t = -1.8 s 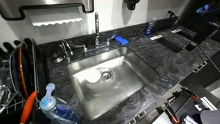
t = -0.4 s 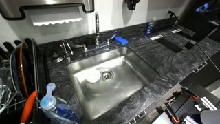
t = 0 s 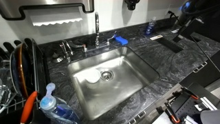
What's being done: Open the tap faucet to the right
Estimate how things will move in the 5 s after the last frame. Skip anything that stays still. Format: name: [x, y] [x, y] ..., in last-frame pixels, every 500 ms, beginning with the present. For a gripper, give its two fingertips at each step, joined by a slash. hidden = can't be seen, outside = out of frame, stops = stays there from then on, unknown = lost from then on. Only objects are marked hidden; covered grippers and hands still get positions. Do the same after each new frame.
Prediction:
robot gripper: [176, 42]/[174, 40] [158, 39]/[156, 37] [153, 36]/[151, 34] [146, 36]/[144, 34] [137, 35]/[135, 33] [131, 34]/[129, 32] [130, 34]/[128, 32] [130, 34]/[128, 33] [127, 35]/[125, 33] [125, 35]/[123, 34] [124, 36]/[121, 35]

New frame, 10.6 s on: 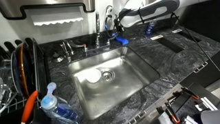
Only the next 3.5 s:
robot gripper: [121, 33]/[119, 33] [123, 33]/[120, 33] [123, 34]/[121, 34] [123, 35]/[121, 35] [123, 35]/[120, 35] [123, 35]/[120, 35] [123, 31]/[118, 30] [124, 28]/[114, 24]

